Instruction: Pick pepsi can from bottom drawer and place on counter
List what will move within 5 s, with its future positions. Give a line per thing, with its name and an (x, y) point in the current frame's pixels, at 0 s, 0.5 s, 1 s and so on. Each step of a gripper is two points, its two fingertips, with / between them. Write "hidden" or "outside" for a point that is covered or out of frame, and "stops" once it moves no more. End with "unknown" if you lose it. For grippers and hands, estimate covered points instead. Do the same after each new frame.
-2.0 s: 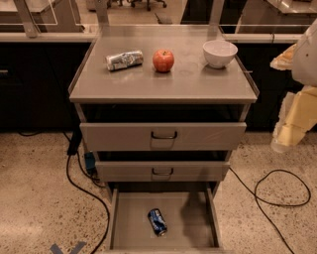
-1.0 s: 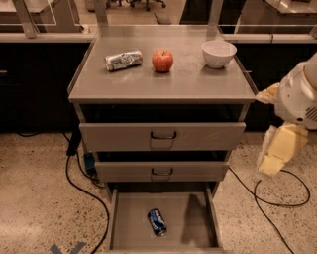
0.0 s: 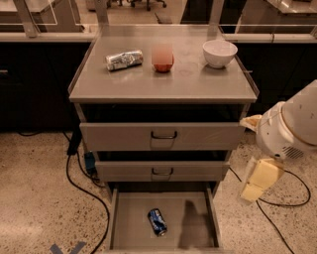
robot gripper: (241, 123)/(243, 202) (221, 141)/(224, 217) (210, 156)/(211, 226) (204, 164)/(204, 229) (203, 164)/(202, 230) (195, 173)/(194, 237) (185, 182)/(185, 244) (180, 187)/(178, 248) (175, 192)/(170, 252) (170, 190)/(168, 248) (163, 188)/(165, 243)

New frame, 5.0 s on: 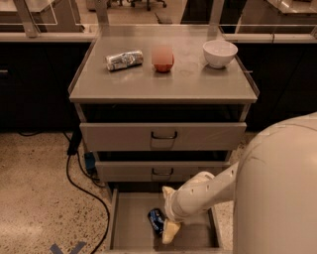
robot gripper: (163, 188)/(165, 243) (165, 190)/(165, 245) (166, 193)/(165, 247) (171, 195)/(171, 249) (167, 198)/(169, 249) (161, 202)/(164, 250) (160, 203)/(163, 252) (160, 205)/(163, 252) (158, 205)/(160, 251) (153, 204)/(156, 247) (150, 203)/(153, 246)

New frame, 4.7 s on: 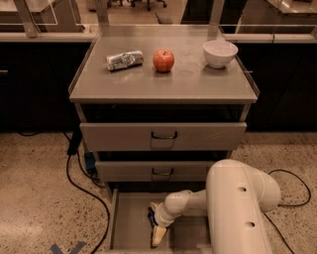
blue Pepsi can: (158, 222) (158, 222) (158, 222) (158, 222) (158, 222) (158, 226) (159, 228) (160, 230) (160, 229) (160, 227) (160, 223)
robot gripper: (151, 203)/(154, 246) (149, 204)/(152, 246) (147, 205)/(151, 245) (146, 206)/(151, 245) (151, 206)/(154, 247) (150, 210)/(153, 244) (150, 214)/(152, 240) (149, 217)/(150, 236) (149, 217)/(150, 235) (149, 215)/(150, 233) (148, 211)/(149, 229)

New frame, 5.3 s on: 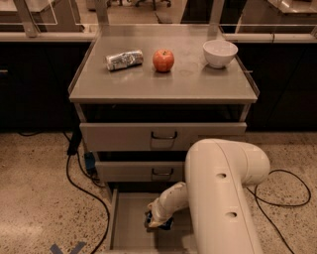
blue Pepsi can: (160, 220) (161, 219) (159, 214) (157, 207) (156, 204) (154, 200) (149, 192) (146, 185) (144, 179) (140, 170) hidden
robot gripper: (148, 207)/(149, 227) (148, 206)/(150, 226) (146, 201)/(148, 221) (142, 193)/(146, 214) (141, 191)/(145, 212) (138, 187)/(142, 208) (132, 179)/(138, 202) (128, 172)/(134, 196) (125, 167)/(132, 191) (120, 157)/(129, 183) (115, 148)/(125, 174)

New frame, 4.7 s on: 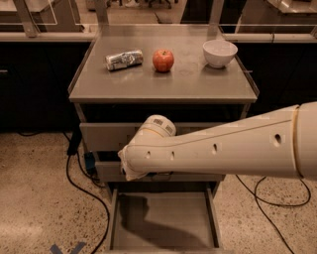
blue Pepsi can: (139, 167) hidden hidden hidden hidden (113, 74) (122, 62) (132, 61) (137, 72) (138, 79) (139, 80)
robot gripper: (119, 154)/(128, 180) (113, 145)/(124, 171) (108, 135)/(120, 163) (95, 106)/(107, 138) (89, 83)/(101, 117) (91, 59)/(101, 94) (100, 47)/(111, 80) (107, 45)/(119, 76) (111, 55)/(123, 85) (113, 63)/(125, 91) (116, 64)/(125, 91)

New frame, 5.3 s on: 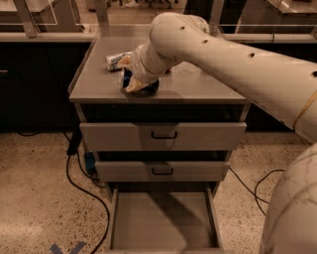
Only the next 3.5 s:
robot gripper: (118, 64)/(126, 91) (116, 65)/(125, 92) (116, 65)/(125, 92) (118, 64)/(130, 99) (116, 49)/(138, 111) (117, 42)/(139, 105) (117, 26)/(142, 94) (124, 2)/(148, 82)

